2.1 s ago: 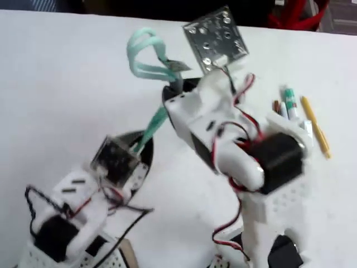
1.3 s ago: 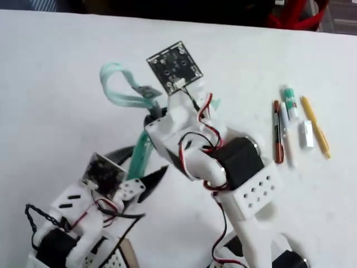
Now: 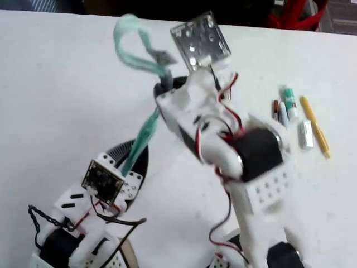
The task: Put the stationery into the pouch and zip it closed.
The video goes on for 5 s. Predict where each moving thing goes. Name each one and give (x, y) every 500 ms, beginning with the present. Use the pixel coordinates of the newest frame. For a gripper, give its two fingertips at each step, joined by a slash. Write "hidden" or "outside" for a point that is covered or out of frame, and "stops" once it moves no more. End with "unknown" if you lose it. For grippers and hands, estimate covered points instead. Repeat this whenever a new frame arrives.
clear pouch with teal zipper: (158, 126) (160, 134) (161, 143) (157, 153) (155, 146) (159, 145) (162, 145) (159, 143) (155, 138) (160, 141) (162, 142)
left gripper: (139, 139)/(147, 143) (138, 139)/(149, 144) (136, 141)/(160, 152) (137, 146)/(165, 164) (138, 150)/(145, 155) (136, 153)/(151, 165) (136, 155)/(158, 175) (141, 151)/(166, 174) (146, 144)/(169, 163) (147, 142)/(167, 159) (145, 142)/(161, 156)
right gripper: (157, 85)/(171, 79) (170, 78)/(180, 73) (171, 87)/(180, 82) (159, 116)/(170, 110) (151, 125)/(162, 118) (170, 111)/(182, 106) (175, 104)/(187, 100) (164, 106)/(176, 101) (161, 106)/(172, 101) (157, 107)/(170, 102) (163, 104)/(175, 98)

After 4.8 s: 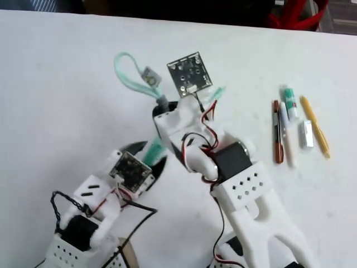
clear pouch with teal zipper: (162, 143) (160, 140) (158, 137) (156, 134) (158, 143) (159, 153) (158, 152) (158, 146) (158, 138) (156, 126) (157, 122)
left gripper: (148, 141)/(166, 156) (140, 144)/(154, 155) (132, 146)/(142, 154) (124, 149)/(131, 154) (127, 135)/(144, 145) (130, 122)/(157, 136) (148, 109)/(180, 127) (163, 104)/(194, 126) (155, 111)/(181, 129) (148, 104)/(170, 124) (148, 105)/(166, 117)
right gripper: (156, 108)/(168, 103) (175, 96)/(186, 92) (194, 84)/(204, 82) (213, 73)/(223, 71) (212, 73)/(222, 71) (212, 74)/(222, 72) (206, 78)/(217, 76) (201, 81)/(214, 79) (190, 85)/(205, 82) (170, 88)/(186, 83) (165, 82)/(181, 76)

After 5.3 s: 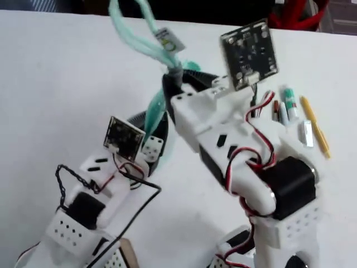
left gripper: (151, 110)/(165, 112) (152, 111)/(164, 113) (150, 111)/(162, 116) (143, 112)/(157, 118) (143, 118)/(155, 126) (148, 127)/(161, 138) (149, 126)/(167, 142) (141, 124)/(166, 141) (143, 125)/(172, 141) (148, 121)/(169, 131) (153, 112)/(165, 115)
right gripper: (166, 75)/(182, 70) (174, 47)/(189, 45) (186, 77)/(202, 72) (217, 120)/(242, 112) (224, 114)/(263, 108) (188, 91)/(227, 85) (178, 96)/(210, 87) (174, 98)/(204, 88) (171, 99)/(197, 89) (173, 96)/(192, 89) (184, 88)/(202, 83)

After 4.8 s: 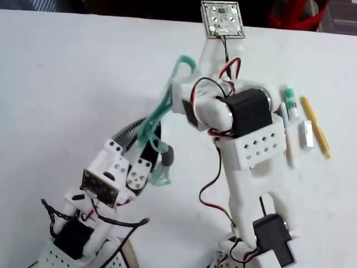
clear pouch with teal zipper: (160, 123) (168, 118) (167, 109) (162, 107) stops
yellow pen: (316, 127) (316, 127) (316, 127) hidden (316, 127) hidden hidden hidden hidden (285, 100) (231, 58)
left gripper: (148, 117)/(160, 121) (161, 103)/(172, 106) (158, 97)/(170, 99) (148, 96)/(161, 97) (149, 98)/(162, 99) stops
right gripper: (176, 92)/(192, 88) (195, 81)/(218, 77) (211, 79)/(243, 75) (296, 89)/(321, 94) (314, 102)/(333, 108) (306, 112)/(325, 118) (302, 117)/(318, 122) (307, 118)/(315, 121) (330, 93)/(338, 96) (291, 85)/(301, 86) (227, 40)/(239, 38)

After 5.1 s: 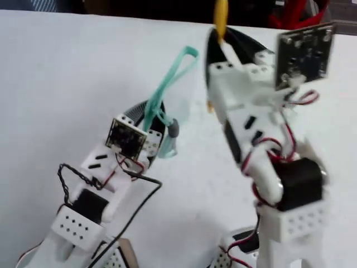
yellow pen: (217, 47) (193, 20) (192, 25) hidden hidden hidden hidden hidden hidden hidden hidden
left gripper: (150, 99)/(162, 100) (150, 99)/(162, 100) (150, 99)/(162, 100) (150, 106)/(165, 110) (150, 109)/(166, 113) stops
right gripper: (214, 29)/(226, 27) (183, 0)/(197, 0) (185, 3)/(197, 1) (181, 34)/(207, 28) (217, 45)/(249, 41) (277, 50)/(308, 53) (309, 108)/(330, 115) (299, 126)/(317, 131) (295, 131)/(311, 134) (298, 128)/(310, 131) (315, 108)/(327, 111)

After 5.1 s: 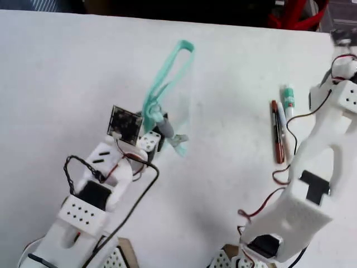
white eraser: hidden hidden (258, 78) (232, 43) (190, 24) (187, 28) (190, 40) hidden hidden hidden hidden
right gripper: (319, 103)/(331, 107) (287, 97)/(301, 99) (248, 70)/(266, 69) (222, 32)/(239, 29) (180, 17)/(196, 13) (176, 21)/(192, 18) (180, 34)/(199, 30) (203, 44)/(228, 39) (290, 78)/(315, 81) (288, 92)/(309, 97) (280, 103)/(299, 107)

